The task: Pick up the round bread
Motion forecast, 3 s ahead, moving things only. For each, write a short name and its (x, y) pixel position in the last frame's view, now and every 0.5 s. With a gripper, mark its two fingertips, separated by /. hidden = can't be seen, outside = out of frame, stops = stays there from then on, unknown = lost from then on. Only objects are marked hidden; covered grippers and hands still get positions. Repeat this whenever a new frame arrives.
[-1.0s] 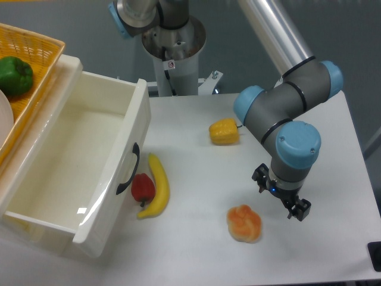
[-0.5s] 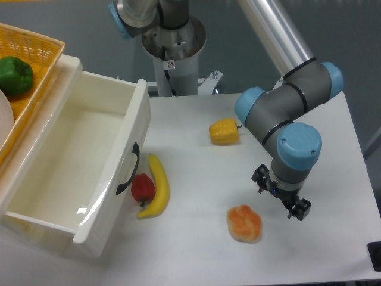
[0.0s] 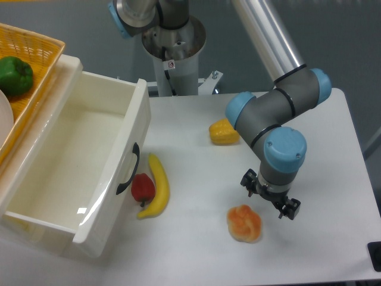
round knotted bread roll: (244, 223) (244, 223) (244, 223) (243, 224) (249, 228) (269, 224) (287, 222)
gripper: (281, 214)/(253, 195) (270, 217)/(243, 199) (264, 220)/(238, 202) (253, 216)/(245, 210) (254, 215)/(254, 215) (275, 213)/(275, 213) (297, 209)/(297, 209)

